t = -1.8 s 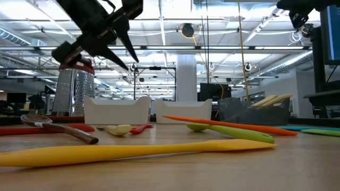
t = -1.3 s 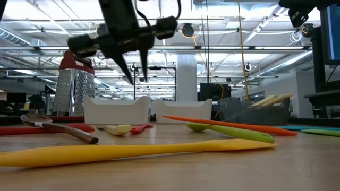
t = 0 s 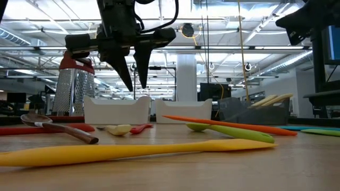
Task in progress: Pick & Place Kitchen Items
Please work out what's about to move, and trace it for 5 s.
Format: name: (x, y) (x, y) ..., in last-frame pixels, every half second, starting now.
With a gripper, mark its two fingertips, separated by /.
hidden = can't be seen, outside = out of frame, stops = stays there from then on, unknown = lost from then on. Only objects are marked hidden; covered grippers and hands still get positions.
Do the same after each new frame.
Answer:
robot's left gripper: (132, 91)/(143, 88) (132, 93)/(145, 90) (107, 97)/(132, 94) (100, 107)/(133, 103) (95, 114)/(132, 112) (92, 115)/(129, 113) (90, 116)/(127, 115) (91, 119)/(125, 118) (97, 131)/(131, 128) (92, 137)/(124, 134) (105, 136)/(112, 135)
robot's right gripper: (275, 22)/(275, 23) (280, 17)/(279, 17) (280, 17)/(280, 17) (280, 19)/(280, 19) stops

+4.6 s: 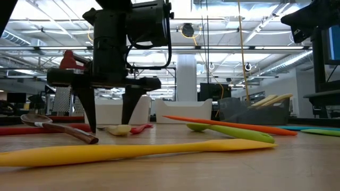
knife with cream handle: (114, 130) (111, 130) (112, 129) (112, 129) (113, 129) (119, 126) (118, 113) (131, 96) (156, 79) (178, 62) (188, 46)
robot's left gripper: (94, 137)/(122, 134) (107, 136)/(110, 135) (107, 135)/(110, 135) (108, 131)/(111, 130) (110, 130)/(113, 129) (111, 129)/(114, 129) (105, 112)/(109, 112) (131, 96)/(134, 95) (160, 80)/(162, 79) (178, 62)/(179, 60) (189, 45)/(190, 43)
robot's right gripper: (280, 20)/(280, 20) (280, 20)/(280, 20) (280, 20)/(280, 20) (280, 20)/(280, 20) (280, 20)/(280, 20) (280, 20)/(280, 20) (280, 20)/(280, 20) (279, 20)/(279, 20) (276, 32)/(276, 32) (269, 30)/(269, 31) (256, 26)/(252, 34)

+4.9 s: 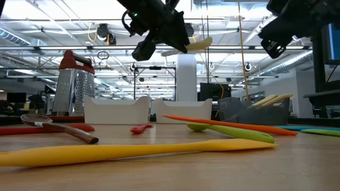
knife with cream handle: (188, 48) (192, 39) (193, 36) (193, 35) (193, 35) (193, 35) (194, 34) (196, 36) (197, 35) stops
robot's left gripper: (188, 48)/(189, 46) (192, 39)/(193, 37) (193, 36)/(194, 34) (193, 35)/(194, 33) (193, 35)/(194, 33) (193, 35)/(194, 33) (194, 32)/(195, 30) (195, 37)/(196, 35) (197, 38)/(198, 35) (197, 38)/(199, 35) (196, 42)/(200, 31)
robot's right gripper: (258, 30)/(255, 34) (243, 21)/(237, 40) (228, 19)/(222, 43) (216, 18)/(210, 43) (209, 21)/(204, 45) (204, 17)/(199, 42) (204, 17)/(199, 42) (203, 20)/(199, 38) (203, 26)/(201, 35) stops

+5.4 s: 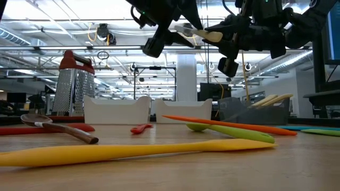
knife with cream handle: (199, 33) (198, 34) (198, 35) (202, 35) (208, 33) (212, 41) (218, 54) (235, 68) (249, 83) (250, 86) (259, 90)
robot's left gripper: (192, 49)/(200, 33) (189, 50)/(199, 33) (186, 50)/(196, 35) (152, 49)/(165, 36) (122, 57)/(137, 43) (113, 71)/(124, 56) (134, 50)/(138, 33) (137, 54)/(140, 39) (133, 43)/(135, 29) (112, 44)/(109, 29) (108, 50)/(106, 35)
robot's right gripper: (202, 27)/(201, 34) (202, 30)/(201, 37) (201, 31)/(200, 38) (207, 34)/(206, 40) (215, 31)/(213, 37) (213, 47)/(213, 52) (229, 65)/(230, 67) (248, 77)/(248, 77) (259, 87)/(258, 86) (270, 86)/(268, 84) (279, 86)/(276, 84)

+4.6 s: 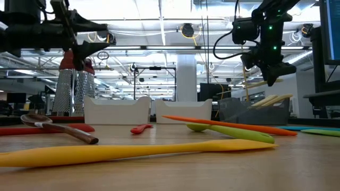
knife with cream handle: (251, 86) (261, 91) (256, 103) (253, 106) stops
robot's left gripper: (110, 43)/(107, 27) (109, 50)/(107, 35) (109, 50)/(107, 36) (109, 50)/(107, 36) (109, 50)/(107, 36) (109, 51)/(107, 37) (108, 51)/(107, 37) (109, 51)/(107, 36) (109, 47)/(107, 33) (107, 51)/(105, 38) (106, 47)/(106, 35)
robot's right gripper: (271, 86)/(269, 84) (281, 87)/(278, 86) (279, 95)/(275, 94) (274, 97)/(269, 95) (275, 96)/(267, 93) (275, 89)/(265, 85) (274, 82)/(266, 77) (268, 81)/(264, 76) (260, 74)/(259, 73) (254, 59)/(255, 60) (256, 49)/(256, 52)

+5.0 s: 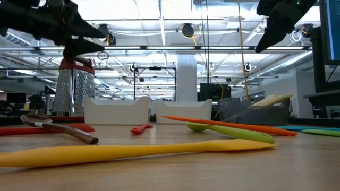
robot's left gripper: (106, 47)/(106, 35) (111, 40)/(112, 27) (126, 42)/(131, 29) (128, 43)/(139, 26) (123, 42)/(138, 21) (97, 59)/(119, 42) (68, 76)/(96, 63) (103, 57)/(125, 36) (97, 62)/(122, 46) (76, 94)/(108, 81) (62, 108)/(97, 99)
robot's right gripper: (256, 49)/(256, 52) (263, 40)/(262, 46) (273, 24)/(271, 31) (284, 17)/(280, 25) (288, 11)/(284, 20) (279, 19)/(273, 28) (277, 22)/(270, 32) (277, 19)/(270, 30) (263, 40)/(259, 48) stops

